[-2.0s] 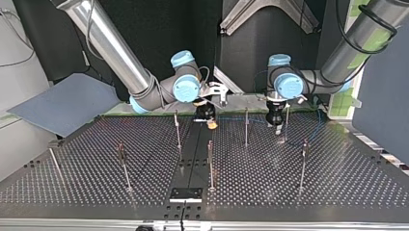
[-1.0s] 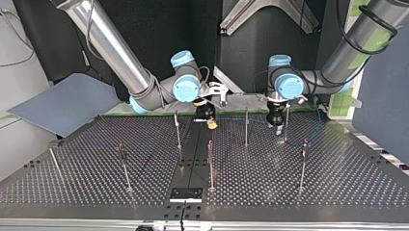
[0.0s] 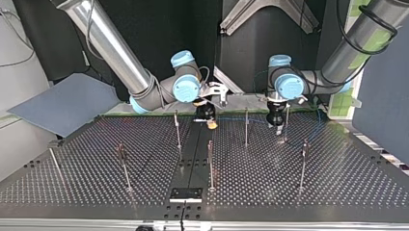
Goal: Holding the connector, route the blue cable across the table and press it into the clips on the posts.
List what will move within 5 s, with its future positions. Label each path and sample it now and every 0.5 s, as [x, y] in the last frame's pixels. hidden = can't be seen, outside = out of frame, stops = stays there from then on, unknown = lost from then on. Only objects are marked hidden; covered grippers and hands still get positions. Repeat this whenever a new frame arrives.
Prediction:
robot's left gripper: [275, 130] [275, 130] [275, 130] [275, 130] [275, 130] [275, 130] [276, 131] [274, 125] [273, 125] [273, 125] [271, 122]
robot's right gripper: [213, 121] [213, 121] [213, 121] [213, 121] [213, 121] [213, 121] [213, 121] [212, 115] [212, 110] [212, 110] [207, 114]

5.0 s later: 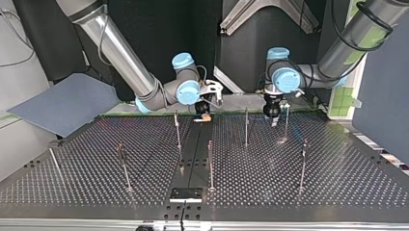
robot's left gripper: [271, 122] [270, 122] [269, 114] [260, 109] [248, 103] [234, 108] [225, 110] [231, 125] [232, 133] [230, 128] [233, 129]
robot's right gripper: [207, 114] [203, 125] [202, 128] [202, 128] [202, 127] [199, 129] [197, 131] [198, 130] [198, 133] stops

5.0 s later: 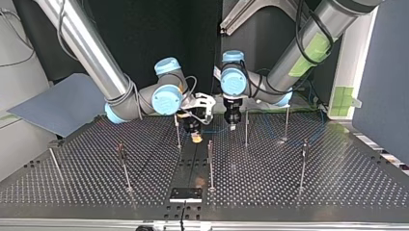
blue cable: [268, 125] [267, 125] [264, 123] [260, 123] [258, 125] [257, 126] [257, 128] [256, 130] [253, 129] [251, 129] [249, 128]
robot's left gripper: [233, 129] [228, 131] [227, 132] [225, 132] [230, 145] [234, 152] [232, 155] [243, 170] [235, 162] [234, 148] [220, 131]
robot's right gripper: [198, 134] [196, 142] [189, 144] [183, 142] [183, 143] [180, 146] [180, 145] [171, 151] [169, 152] [163, 153] [159, 154]

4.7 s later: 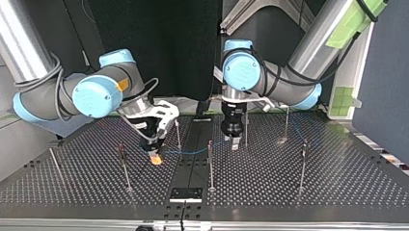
robot's left gripper: [231, 144] [215, 124] [201, 120] [194, 125] [192, 135] [193, 154] [191, 159] [191, 157] [188, 155] [191, 142] [195, 135]
robot's right gripper: [160, 154] [157, 154] [147, 154] [141, 156] [142, 156] [141, 156] [141, 156] [141, 156] [143, 156] [148, 146] [155, 133]

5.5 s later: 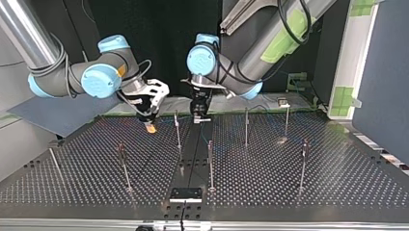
blue cable: [242, 124] [242, 122] [241, 121] [239, 120] [238, 121] [236, 123] [234, 125] [232, 129] stops
robot's left gripper: [197, 122] [200, 110] [199, 107] [196, 115] [194, 116] [194, 121] [195, 131] [196, 133] [192, 127] [192, 122] [184, 108]
robot's right gripper: [155, 124] [158, 115] [160, 105] [156, 101] [149, 107] [145, 112] [141, 118] [138, 127] stops

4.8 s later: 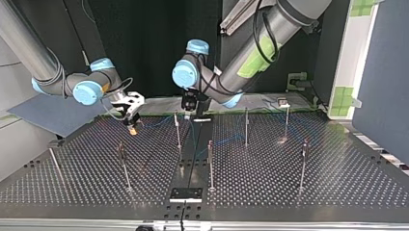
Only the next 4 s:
robot's left gripper: [187, 114] [179, 102] [159, 98] [156, 99] [157, 107] [155, 117] [160, 114] [159, 114] [156, 117]
robot's right gripper: [137, 128] [136, 128] [129, 124] [125, 121] [125, 121] [125, 121] [125, 122] [125, 122] [125, 125]

